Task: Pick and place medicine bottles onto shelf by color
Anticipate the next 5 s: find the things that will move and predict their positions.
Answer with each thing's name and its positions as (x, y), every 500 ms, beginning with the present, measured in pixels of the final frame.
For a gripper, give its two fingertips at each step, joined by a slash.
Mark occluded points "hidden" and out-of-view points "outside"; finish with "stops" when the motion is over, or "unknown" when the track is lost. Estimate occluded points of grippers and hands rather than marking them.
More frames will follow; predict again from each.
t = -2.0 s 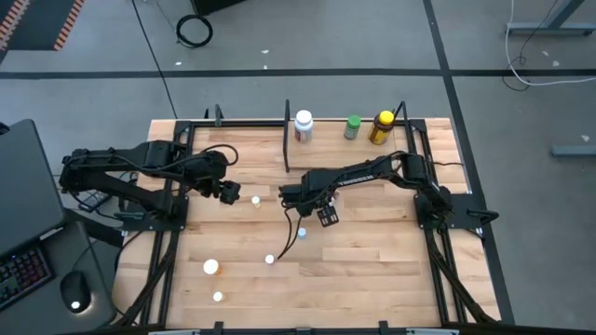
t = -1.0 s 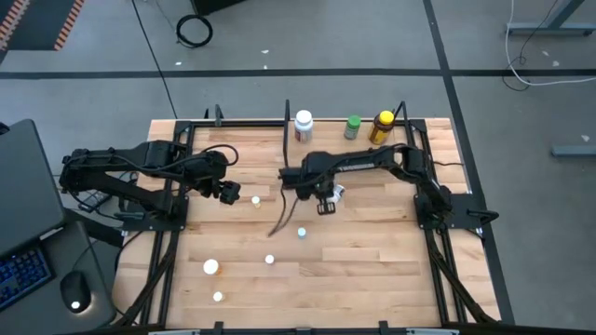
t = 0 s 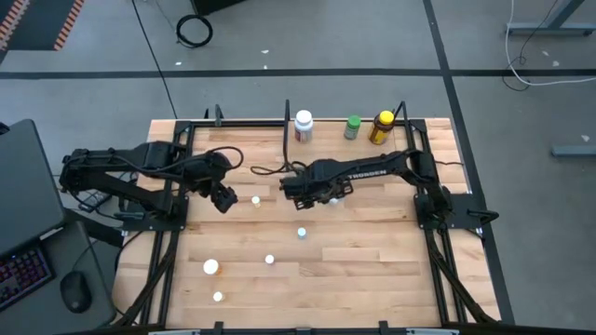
small white bottle with label: (332, 196) hidden hidden hidden hidden hidden hidden hidden (335, 168) (335, 161) (337, 156)
robot's left gripper: (226, 189)/(237, 201) (242, 187)/(250, 199) (230, 195)/(234, 209) (228, 196)/(232, 210) (226, 197)/(230, 211) (226, 197)/(230, 211) (226, 197)/(230, 211) (242, 191)/(244, 206) (247, 189)/(249, 202) (248, 181)/(253, 192) (248, 172)/(254, 182)
robot's right gripper: (314, 202)/(333, 196) (316, 194)/(333, 200) (324, 201)/(339, 208) (326, 199)/(339, 206) (328, 196)/(340, 203) (330, 198)/(339, 203) (329, 207)/(338, 210) (322, 208)/(332, 210) (327, 172)/(337, 175) (326, 166)/(336, 169) (328, 160)/(336, 163)

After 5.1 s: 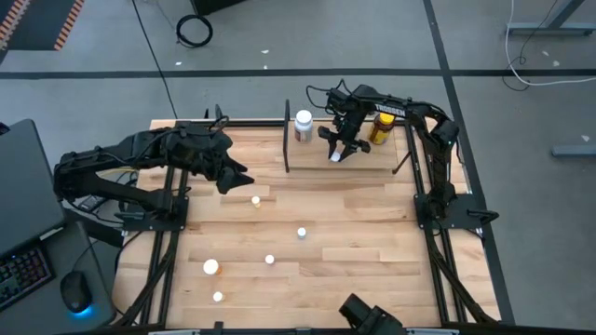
small white bottle with label: (337, 154) (337, 160) (330, 188) (329, 210) (326, 225) (321, 232) (316, 240) stops
robot's left gripper: (248, 171)/(254, 181) (248, 171)/(254, 181) (248, 173)/(254, 183) (248, 173)/(254, 183) (245, 161)/(256, 165) (245, 169)/(257, 170) (246, 180)/(256, 183) (245, 185)/(255, 189) stops
robot's right gripper: (329, 159)/(337, 162) (330, 159)/(339, 162) (327, 162)/(338, 165) (333, 162)/(342, 159) (325, 198)/(330, 189) (321, 228)/(326, 219) (307, 233)/(314, 225) (303, 244)/(308, 234) (304, 243)/(305, 228) (300, 238)/(299, 222) (300, 238)/(299, 222)

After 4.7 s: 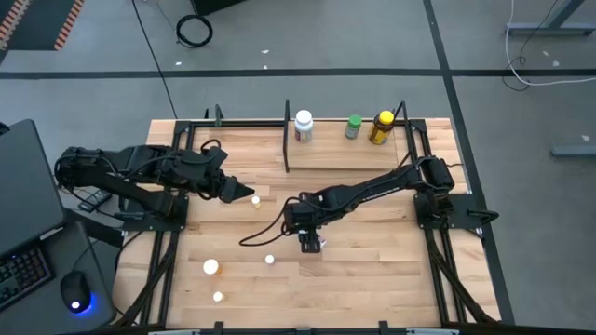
robot's right gripper: (300, 237)/(299, 222) (303, 238)/(302, 223) (301, 239)/(300, 224) (301, 238)/(300, 226) (304, 239)/(303, 229) (301, 240)/(301, 229) (301, 237)/(301, 230) (303, 221)/(304, 214) (299, 175)/(302, 169) (303, 156)/(307, 150) (303, 155)/(307, 149)

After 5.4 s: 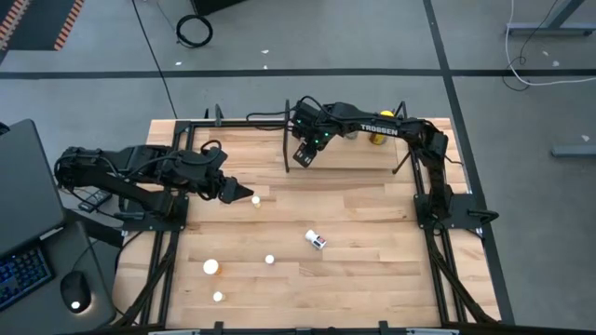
robot's left gripper: (244, 188)/(254, 193) (244, 190)/(253, 195) (244, 191)/(253, 196) (244, 191)/(253, 196) (244, 191)/(253, 196) (243, 191)/(253, 196) (243, 192)/(253, 196) (244, 191)/(253, 196) (244, 191)/(253, 197) (239, 199)/(247, 208) (237, 206)/(244, 215)
robot's right gripper: (304, 155)/(308, 150) (303, 161)/(307, 156) (299, 150)/(303, 145) (294, 150)/(298, 145) (292, 155)/(297, 150) (294, 156)/(299, 151) (295, 157)/(303, 149) (308, 166)/(317, 157) (317, 193)/(326, 183) (303, 234)/(312, 224) (302, 245)/(311, 235)

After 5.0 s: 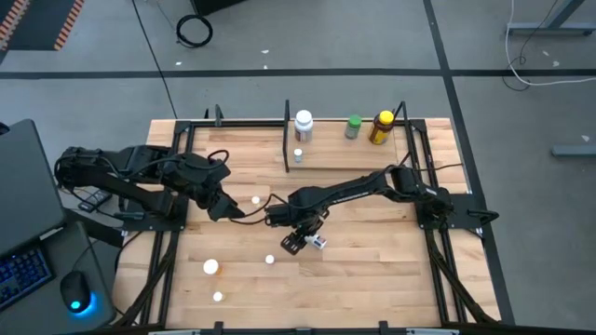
small white bottle with label: (316, 239) (320, 231) (330, 224) (337, 220) (337, 219) (340, 217) (334, 225) (331, 235) (332, 238) (333, 238) (326, 231)
robot's right gripper: (302, 245)/(311, 235) (304, 239)/(312, 227) (318, 230)/(327, 217) (332, 226)/(338, 211) (330, 226)/(333, 212) (337, 218)/(338, 212) (314, 204)/(314, 204) (330, 234)/(332, 220) (320, 244)/(325, 230) (322, 245)/(327, 231) (332, 240)/(334, 232)

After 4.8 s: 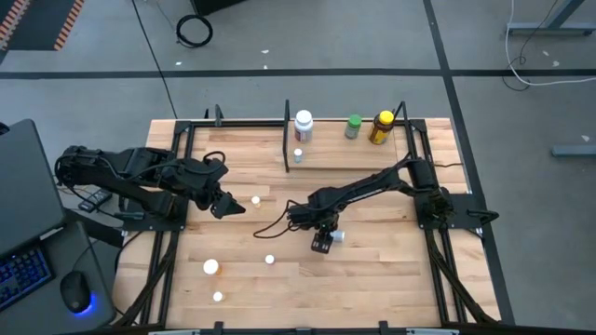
small white bottle with label: (333, 235) (316, 224) hidden (284, 214) (295, 214) (305, 215) (301, 221) (303, 227) stops
robot's left gripper: (236, 203)/(245, 211) (236, 203)/(245, 211) (236, 204)/(246, 210) (236, 197)/(247, 202) (237, 190)/(248, 195) (239, 188)/(251, 193) (243, 191)/(255, 196) (246, 192)/(258, 197) (245, 198)/(257, 203) stops
robot's right gripper: (327, 242)/(330, 230) (316, 234)/(319, 225) (258, 207)/(263, 198) (266, 211)/(273, 204) (291, 213)/(298, 207) (302, 216)/(309, 209) (291, 224)/(296, 215) (298, 230)/(302, 220) stops

